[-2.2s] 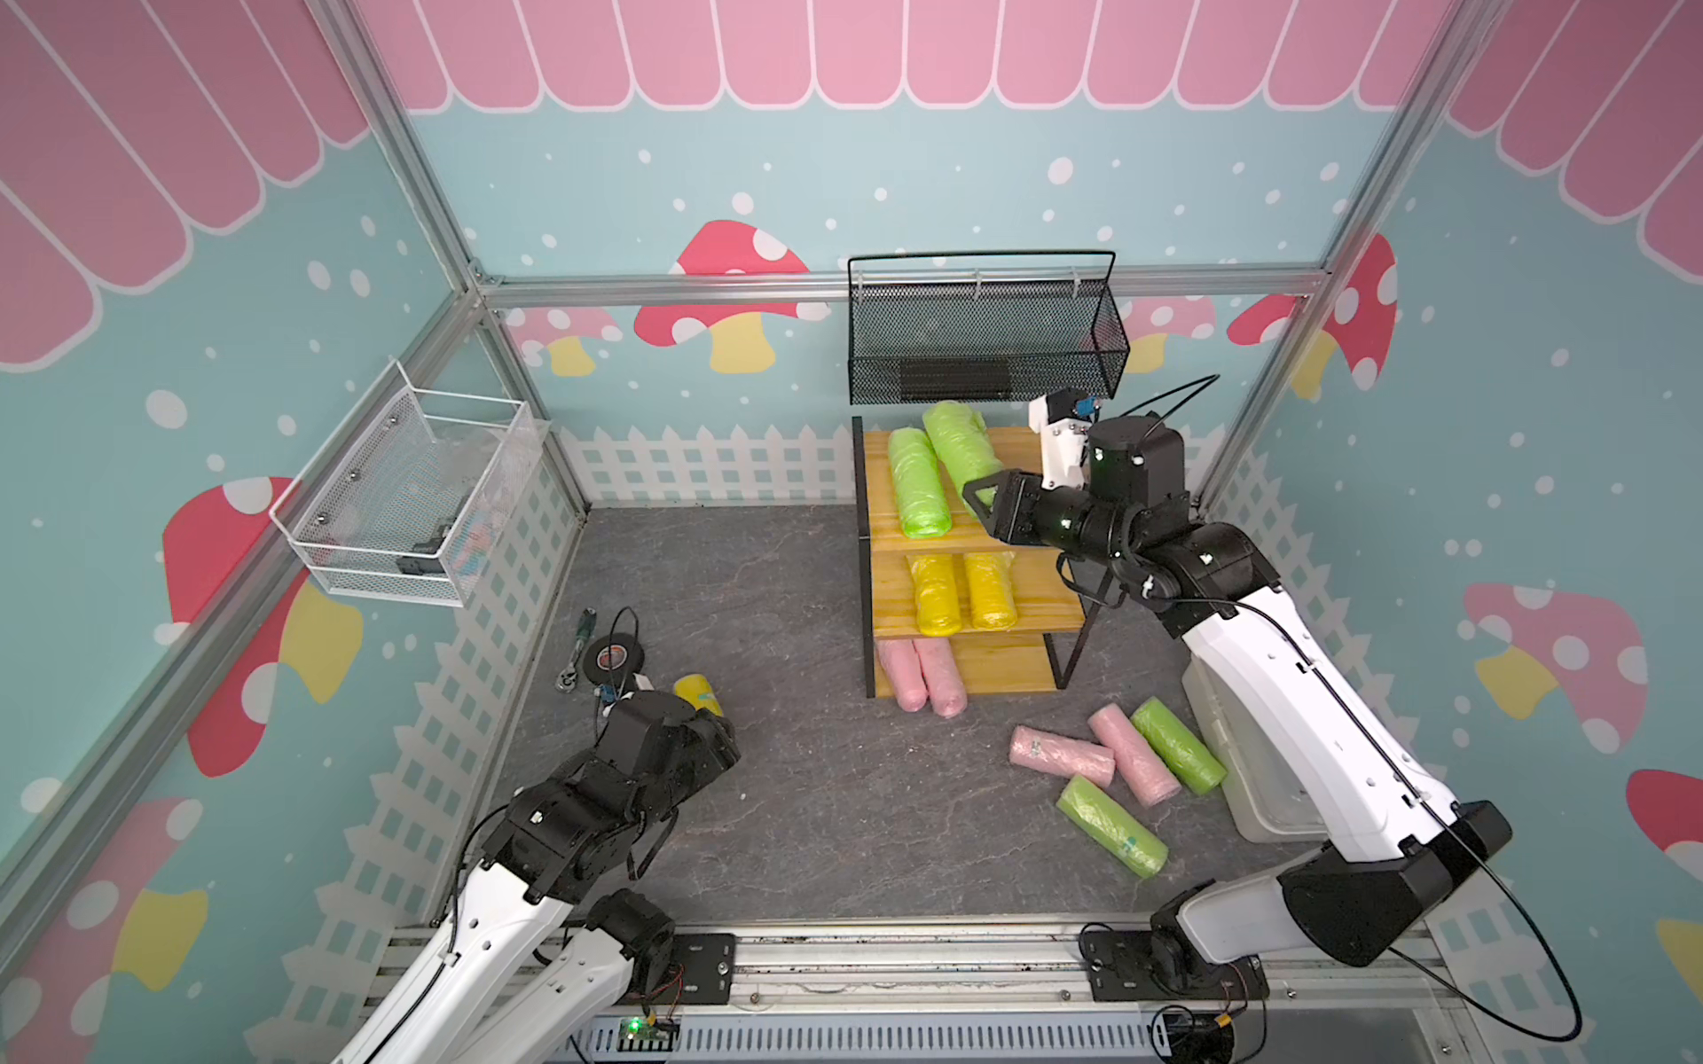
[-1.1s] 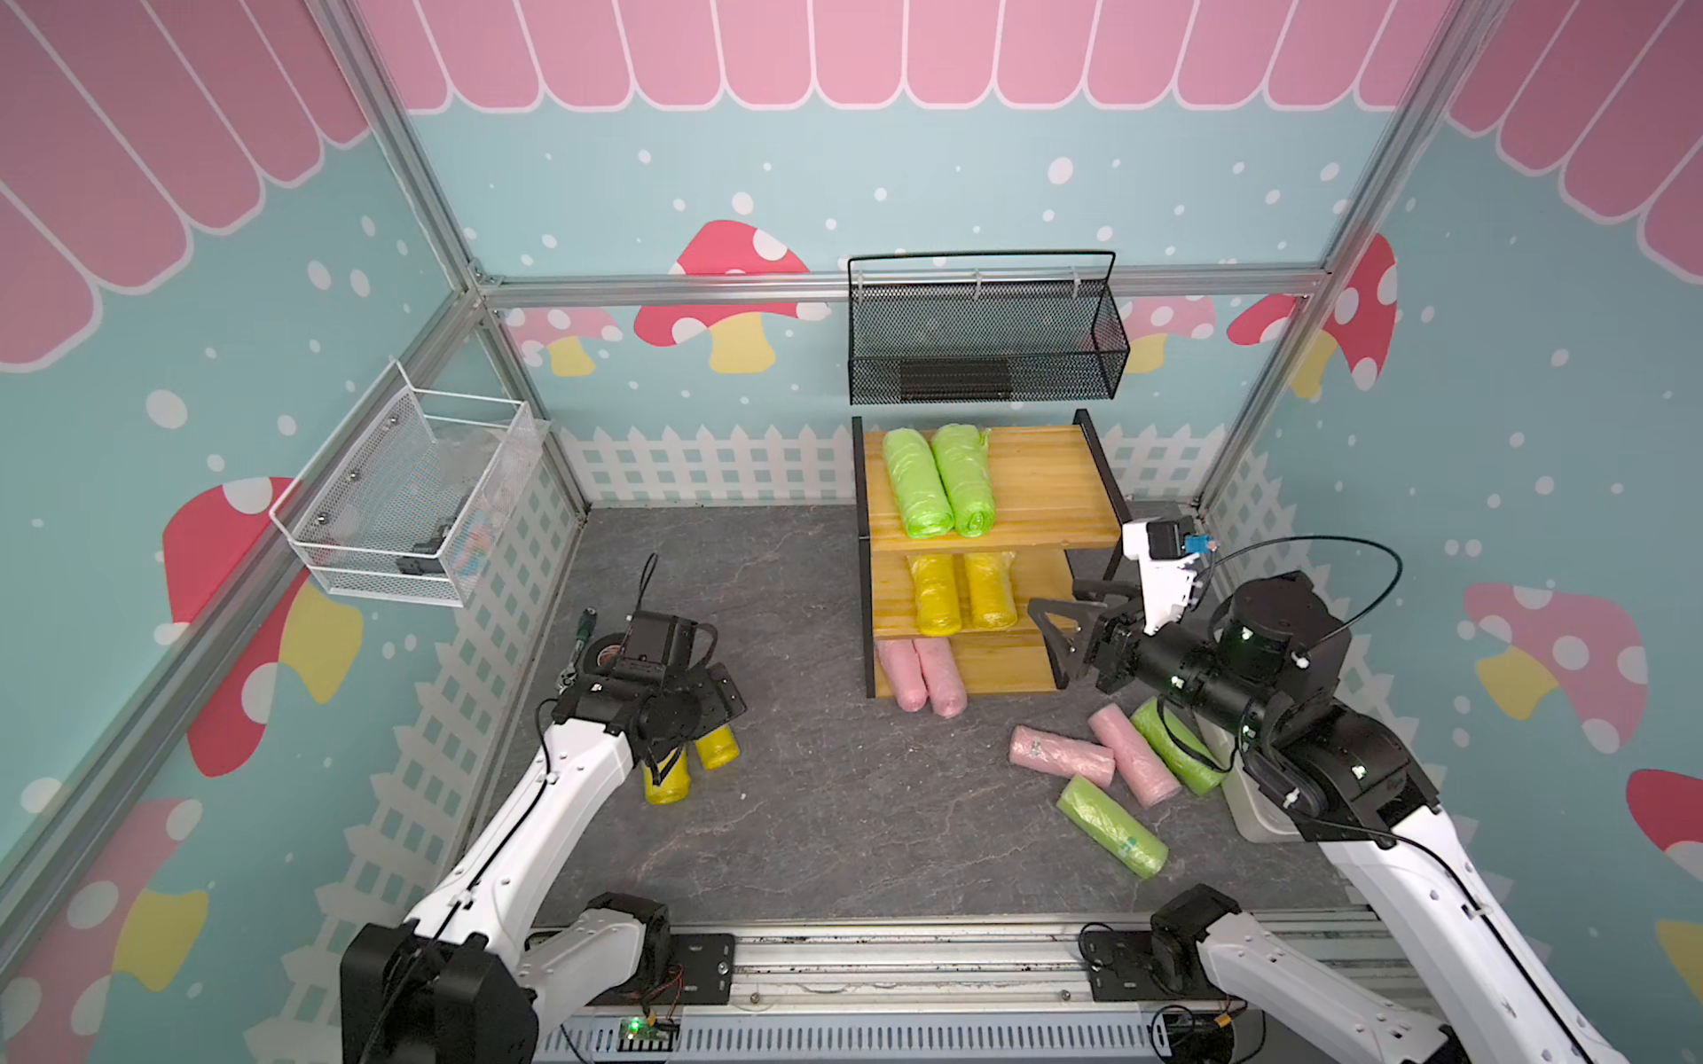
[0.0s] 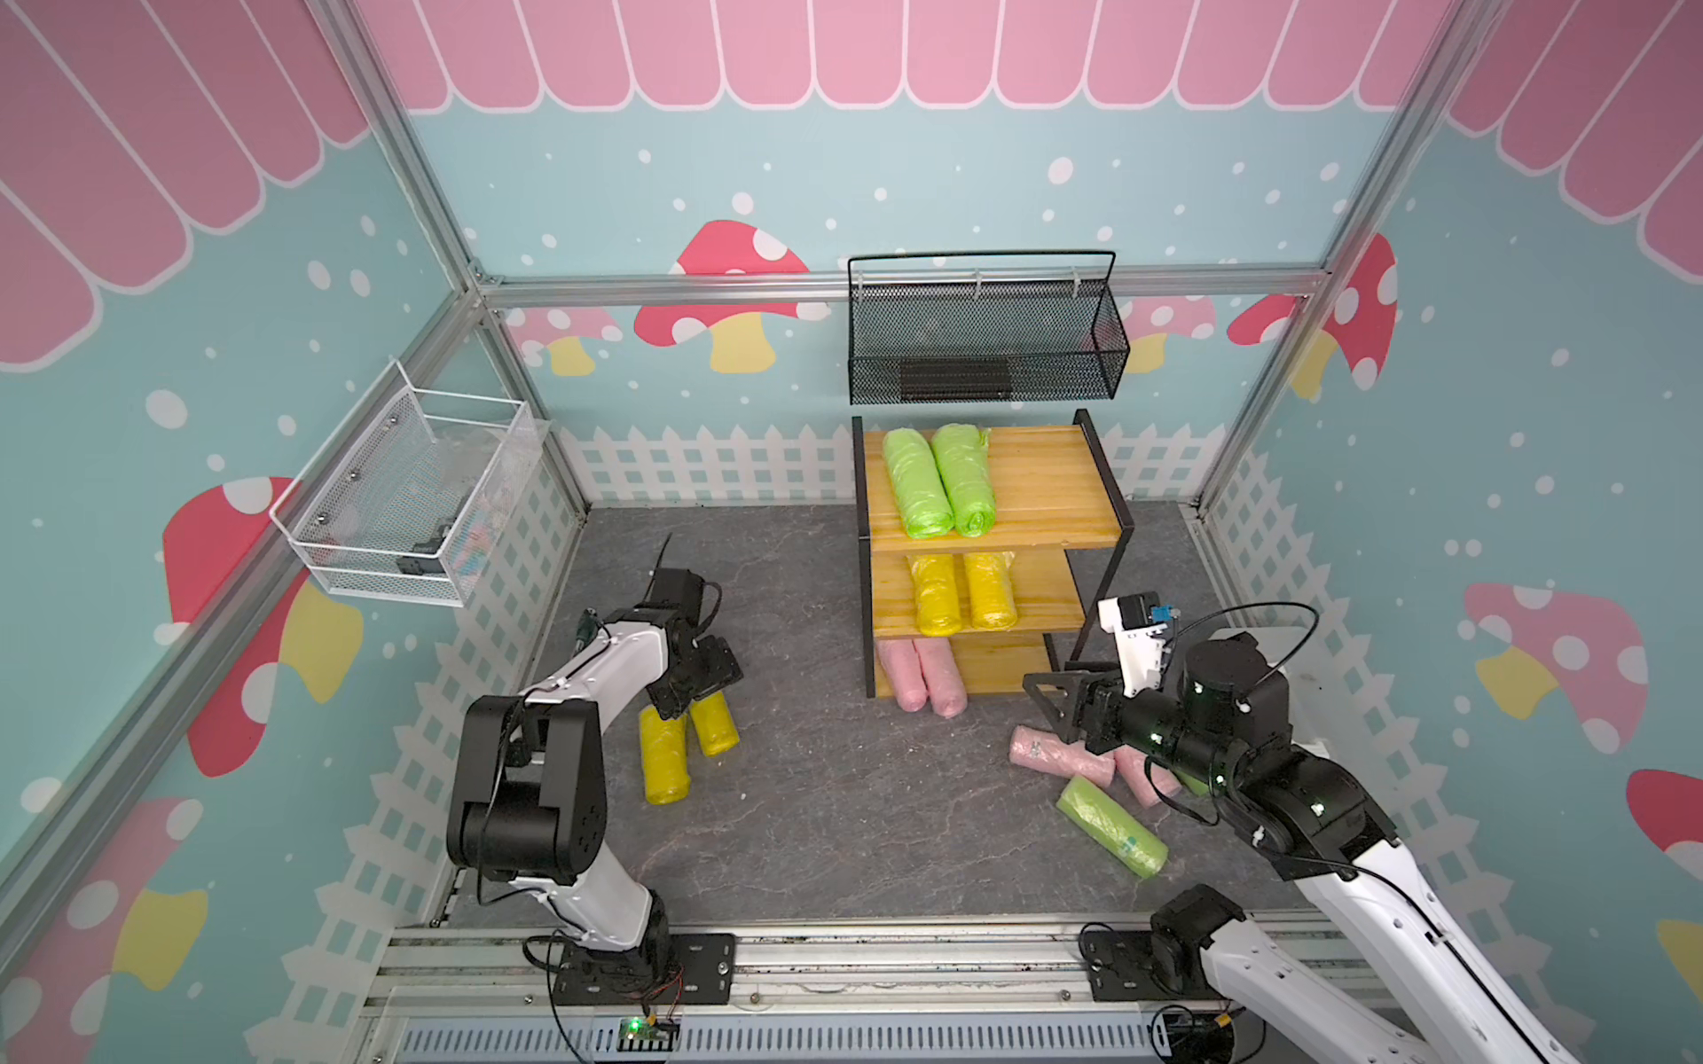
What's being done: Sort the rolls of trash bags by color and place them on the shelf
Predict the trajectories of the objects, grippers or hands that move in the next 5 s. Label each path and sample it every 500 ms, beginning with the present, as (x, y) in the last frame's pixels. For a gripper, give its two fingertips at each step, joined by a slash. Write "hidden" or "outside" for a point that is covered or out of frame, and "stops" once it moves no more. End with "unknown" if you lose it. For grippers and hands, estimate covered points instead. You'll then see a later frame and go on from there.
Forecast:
yellow trash bag roll: (710, 710) (710, 710) (710, 710) (746, 722) (781, 735) (800, 747) (812, 753) (819, 753) (824, 755) (865, 738) (964, 684)
robot's left gripper: (684, 701)/(731, 675) (681, 688)/(729, 667) (690, 698)/(726, 683) (706, 698)/(732, 686) (765, 730)/(787, 713) (784, 732)/(799, 710) (800, 738)/(813, 715) (814, 732)/(824, 709) (813, 737)/(821, 713) (810, 754)/(827, 697) (788, 760)/(803, 704)
robot's right gripper: (1026, 679)/(1063, 669) (1025, 685)/(1063, 675) (1024, 692)/(1062, 685) (1039, 703)/(1082, 701) (1019, 708)/(1068, 696) (898, 795)/(939, 769) (821, 798)/(862, 767) (805, 787)/(853, 760) (817, 782)/(844, 767) (865, 763)/(874, 759) (974, 703)/(987, 701)

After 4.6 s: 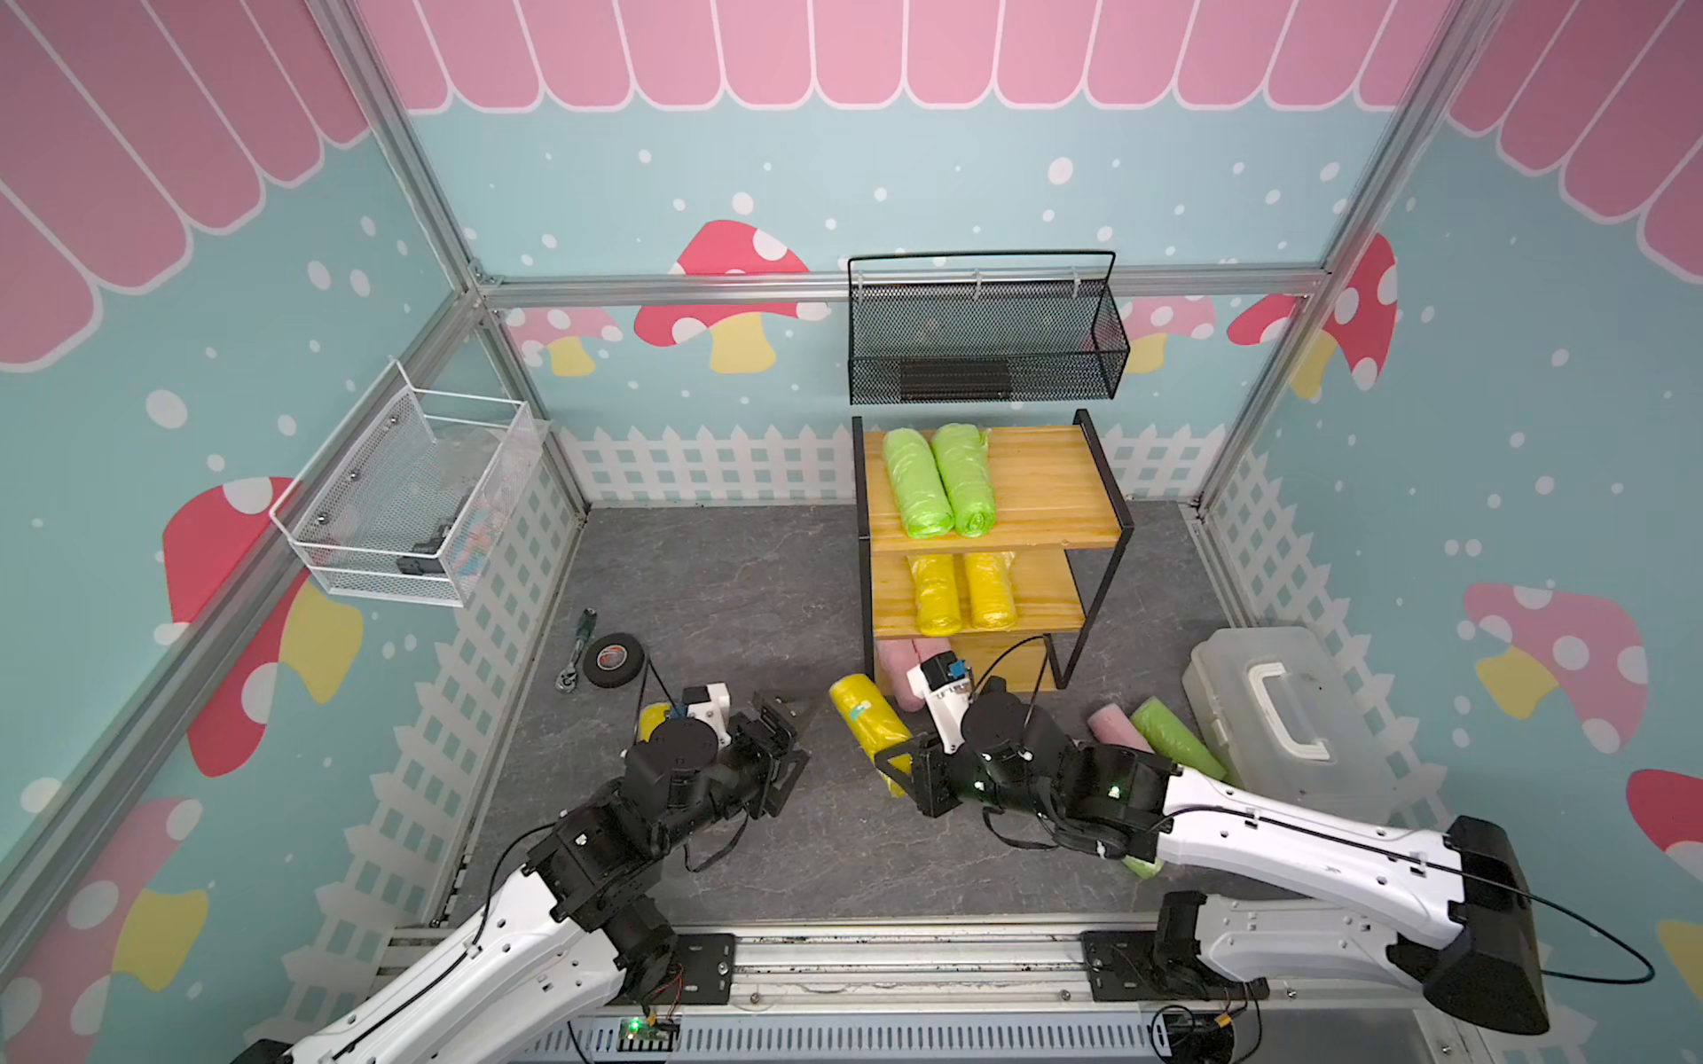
yellow trash bag roll: (876, 734) (986, 671) (1036, 622) (1038, 601) stops
robot's left gripper: (806, 753)/(823, 696) (787, 762)/(803, 707) (788, 763)/(806, 708) (787, 768)/(806, 713) (788, 769)/(809, 714) (789, 771)/(811, 716) (788, 772)/(811, 717) stops
robot's right gripper: (880, 756)/(891, 752) (996, 690)/(1009, 689) (1028, 646)/(1042, 648) (1032, 615)/(1045, 617) (1022, 615)/(1046, 621) (1018, 608)/(1063, 619) (1016, 620)/(1058, 628) (1038, 673)/(1060, 676) (1032, 667)/(1042, 668) (1040, 647)/(1049, 649) (1049, 622)/(1057, 625)

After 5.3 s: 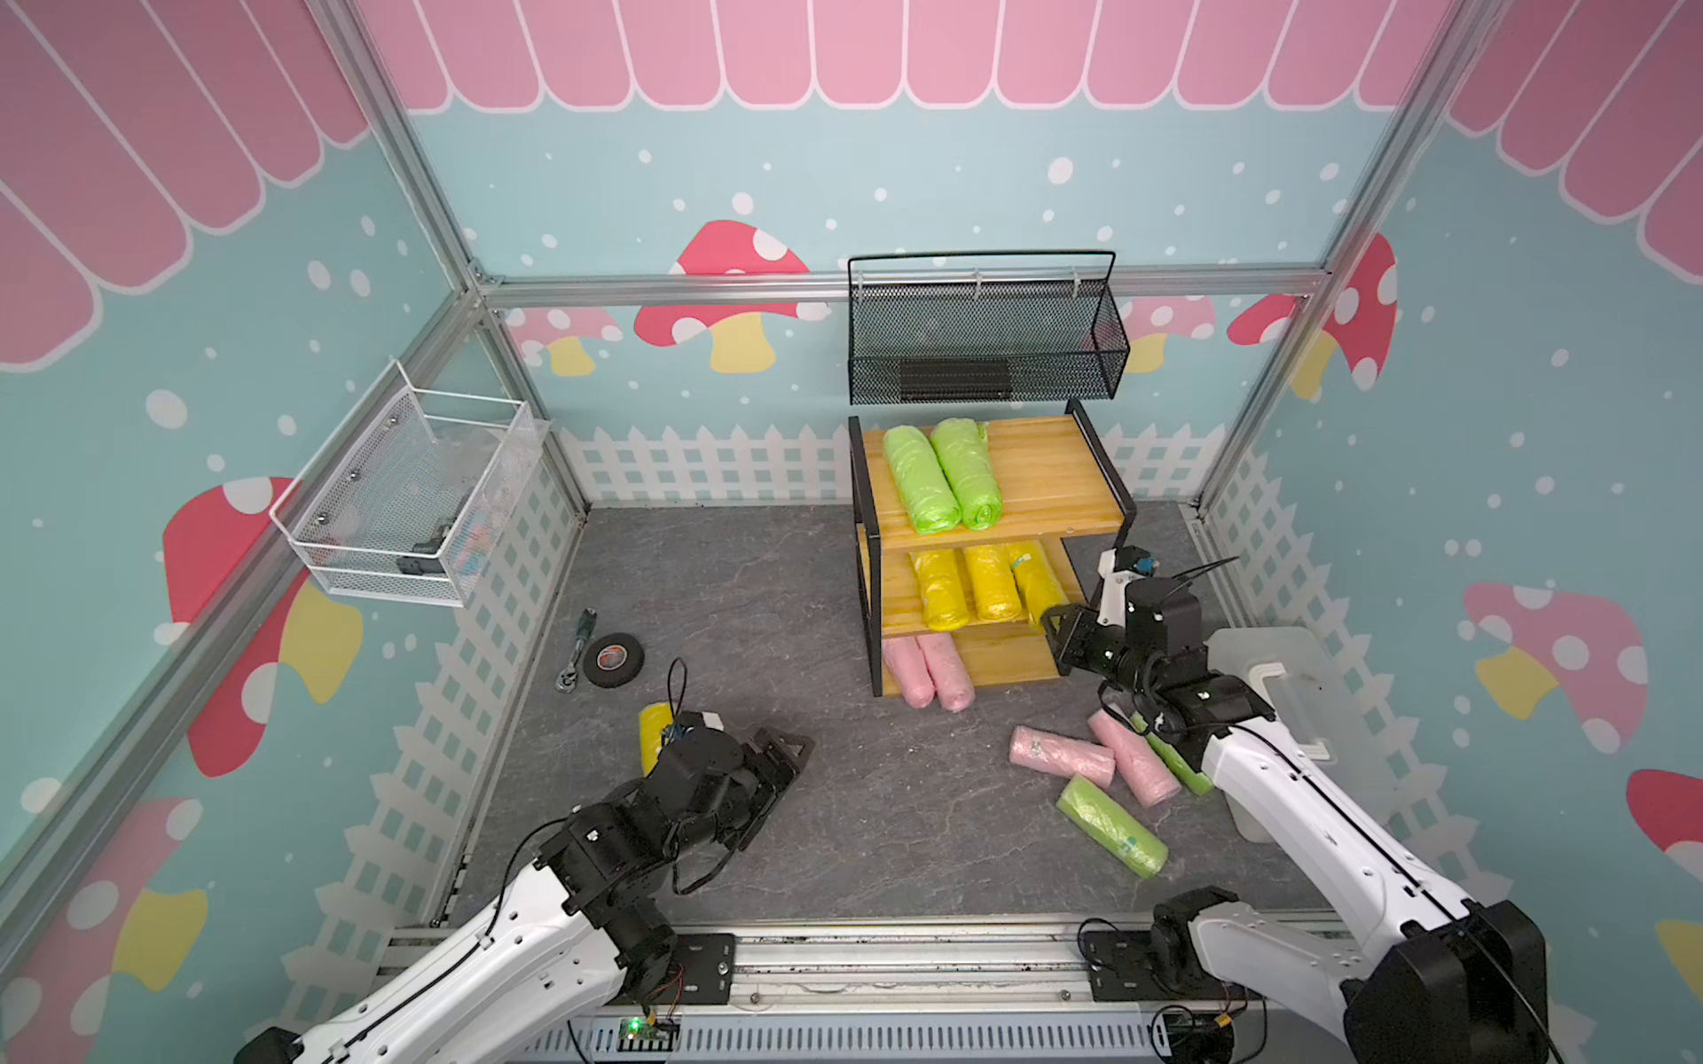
robot's left gripper: (774, 794)/(811, 744) (741, 789)/(787, 740) (717, 790)/(764, 740) (687, 792)/(733, 737) (660, 801)/(706, 741) (613, 724)/(673, 680) (611, 723)/(675, 697) (625, 719)/(686, 706) (625, 719)/(686, 716) (639, 723)/(693, 721) (662, 717)/(679, 715)
robot's right gripper: (1043, 613)/(1060, 618) (1057, 627)/(1075, 633) (1049, 630)/(1057, 636) (1049, 610)/(1057, 618) (1044, 602)/(1063, 620) (1042, 658)/(1071, 670) (1038, 675)/(1069, 687) (1038, 688)/(1070, 701) (1038, 694)/(1071, 707) stops

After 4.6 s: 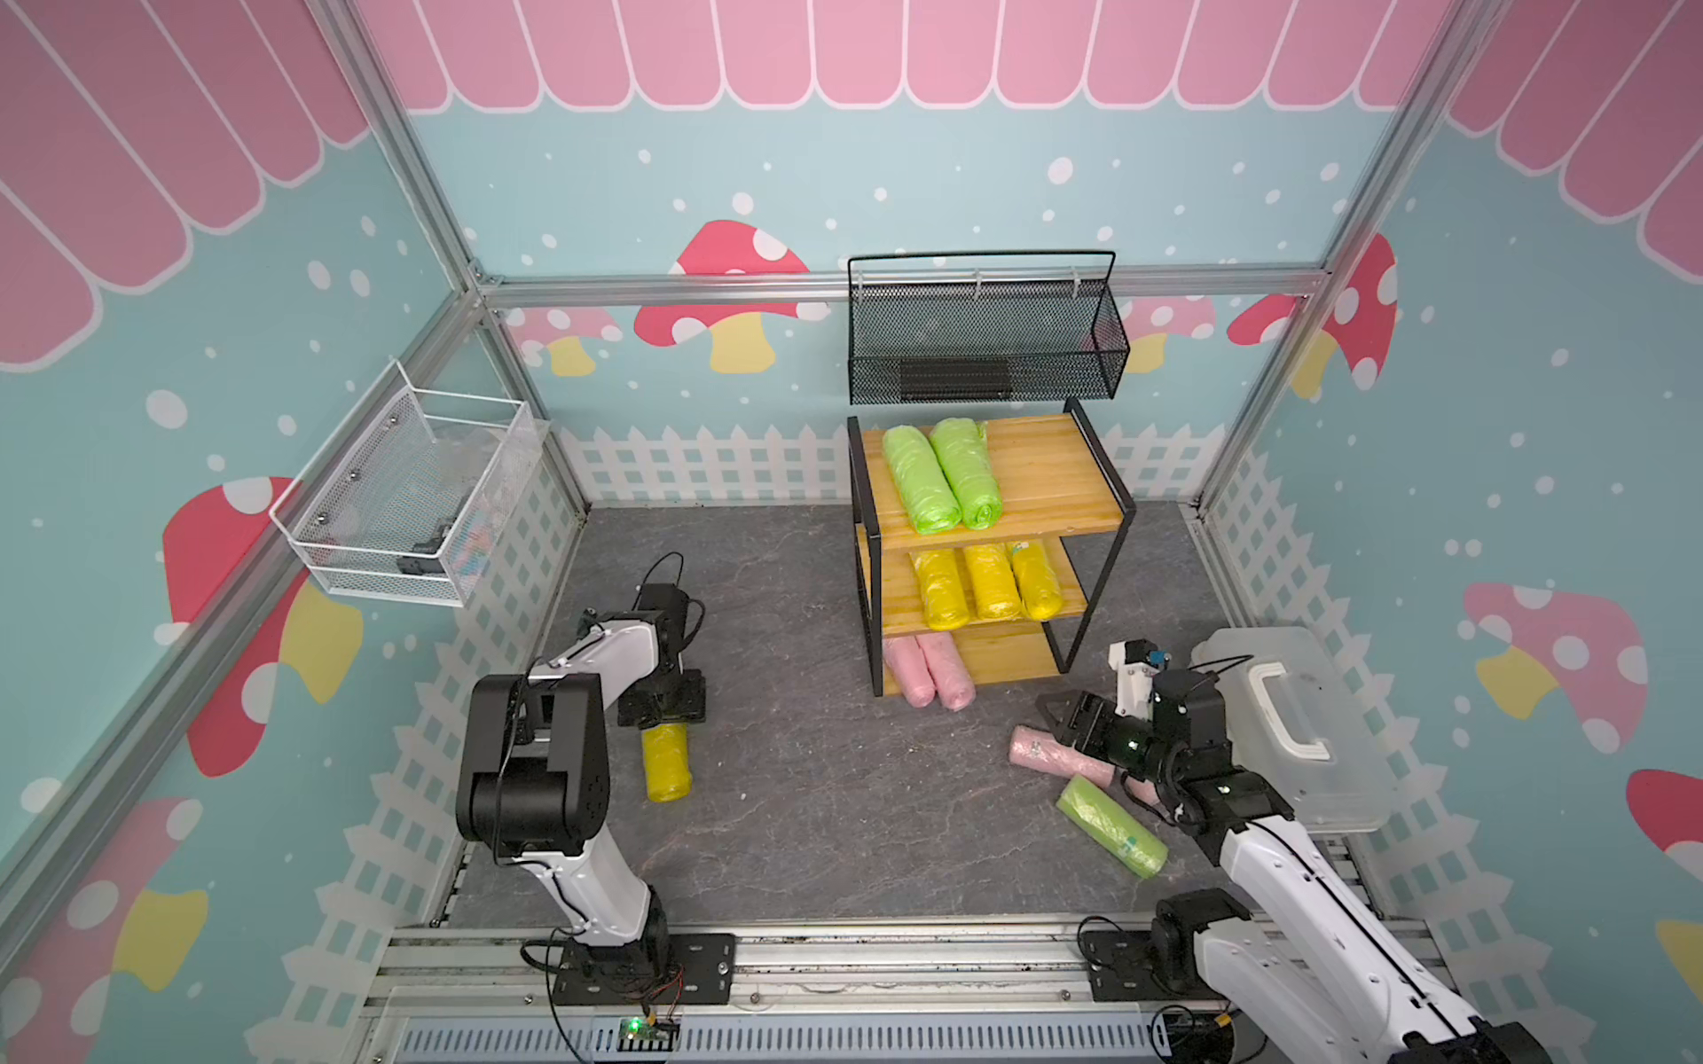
yellow trash bag roll: (665, 753) (680, 747) (700, 713) (777, 729) (810, 734) (820, 725) (824, 725) (827, 731) (837, 729) (970, 671) (1034, 628)
robot's left gripper: (644, 720)/(692, 718) (663, 717)/(680, 715) (677, 676)/(693, 666) (749, 695)/(762, 681) (782, 704)/(791, 689) (790, 695)/(797, 679) (790, 695)/(796, 679) (788, 700)/(793, 683) (762, 720)/(779, 658) (720, 729)/(743, 672) (722, 732)/(752, 677)
robot's right gripper: (1038, 700)/(1071, 714) (1040, 707)/(1073, 721) (1033, 690)/(1076, 704) (970, 715)/(1004, 692) (892, 766)/(926, 730) (854, 767)/(894, 728) (822, 763)/(864, 724) (826, 748)/(849, 730) (842, 750)/(856, 741) (973, 700)/(990, 693) (1044, 656)/(1065, 655)

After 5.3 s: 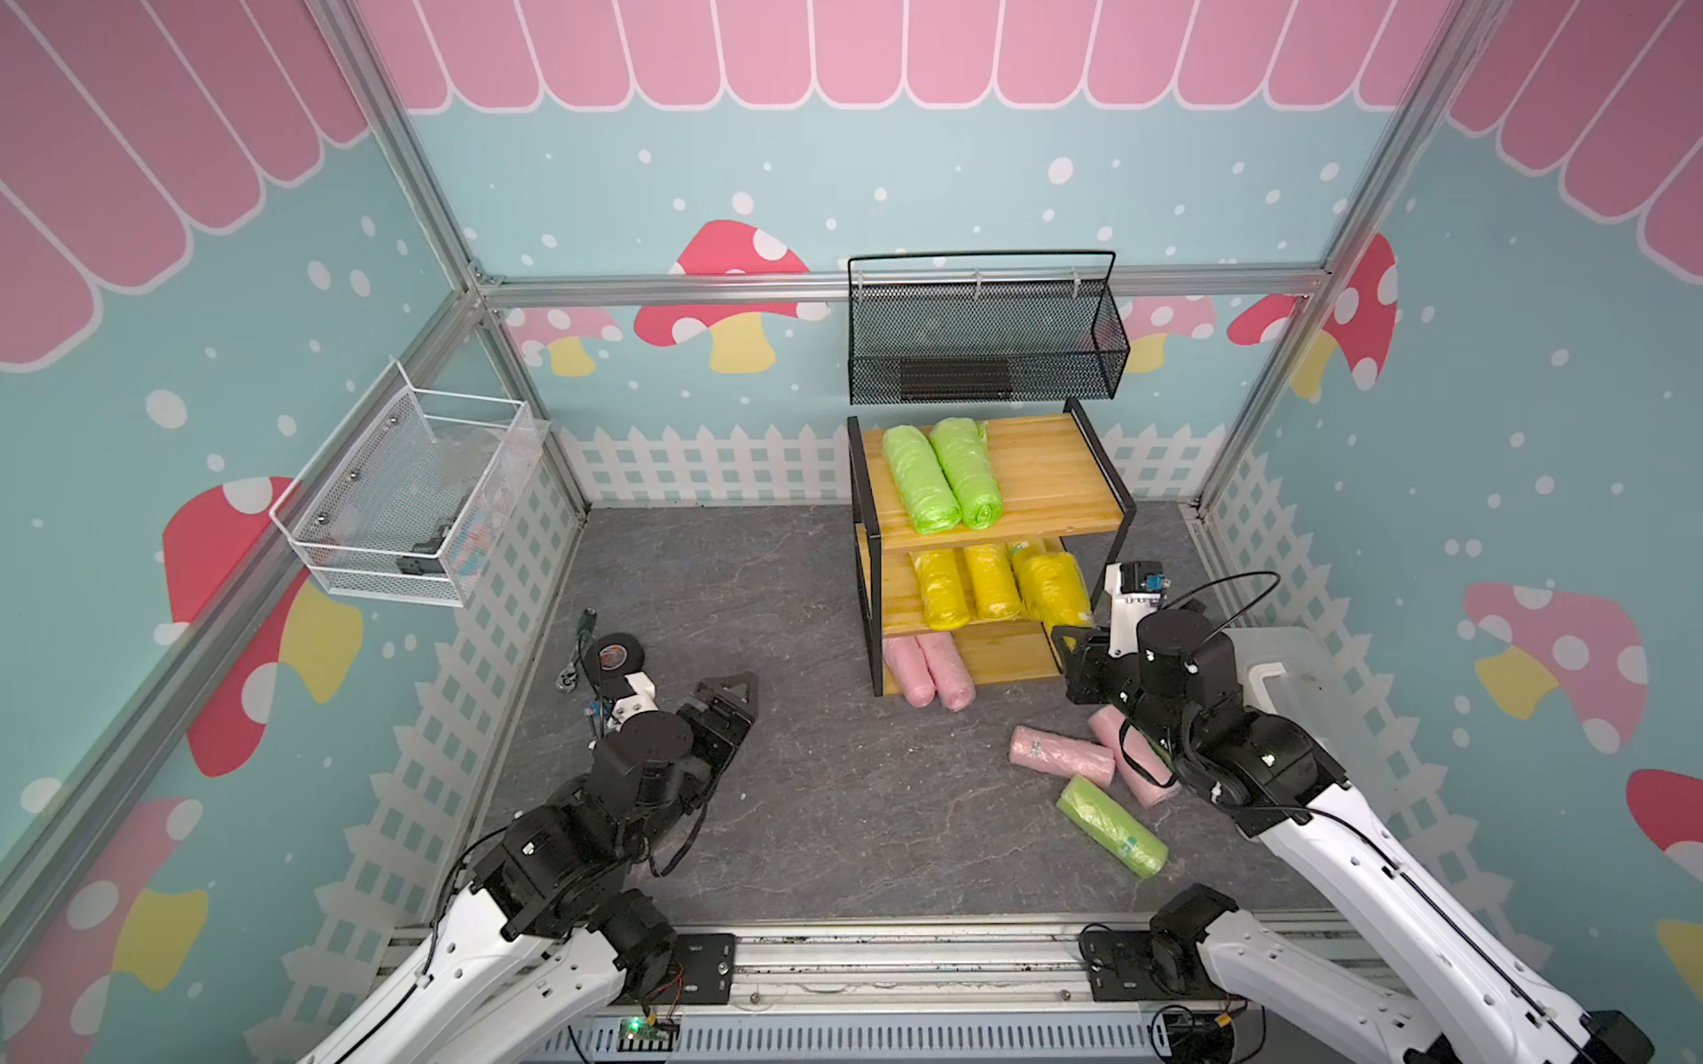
robot's right gripper: (1058, 631)/(1079, 631) (1073, 596)/(1094, 600) (1072, 591)/(1092, 594) (1064, 594)/(1084, 598) (1060, 597)/(1080, 601) (1053, 602)/(1072, 605) (1039, 604)/(1080, 613) (1043, 611)/(1090, 620) (1045, 628)/(1097, 636) (1086, 656)/(1099, 659) (1093, 640)/(1096, 642)

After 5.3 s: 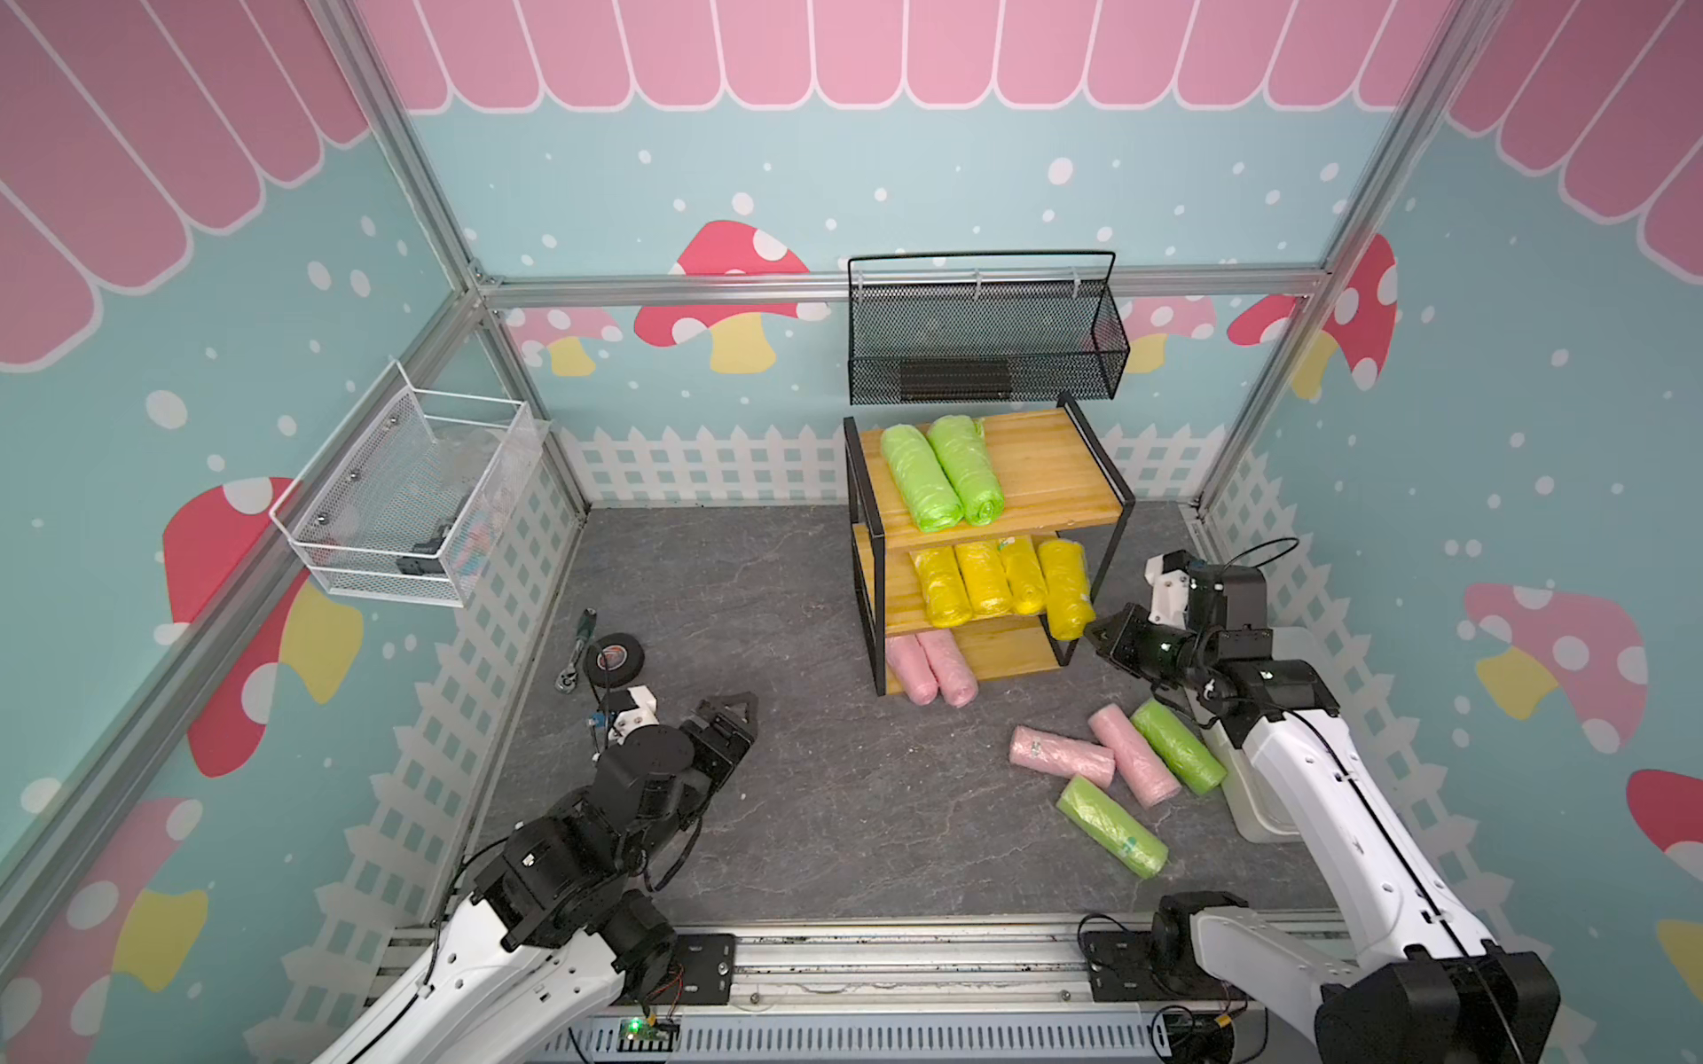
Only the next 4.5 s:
pink trash bag roll: (1062, 755) (1062, 755) (1062, 755) (1062, 755) (1062, 755) (1062, 755) (1062, 755) (1059, 755) (1037, 767) (1027, 771)
robot's left gripper: (718, 750)/(754, 698) (718, 750)/(754, 699) (718, 750)/(755, 698) (718, 750)/(755, 699) (718, 752)/(756, 700) (720, 729)/(771, 691) (772, 733)/(827, 706) (752, 744)/(803, 713) stops
robot's right gripper: (1087, 628)/(1090, 630) (1085, 617)/(1089, 620) (1085, 606)/(1090, 611) (1081, 597)/(1086, 602) (1074, 600)/(1094, 618) (1058, 651)/(1091, 672) (1017, 722)/(1062, 711) (1019, 755)/(1075, 745) (1001, 786)/(1056, 783) (1010, 800)/(1051, 798)

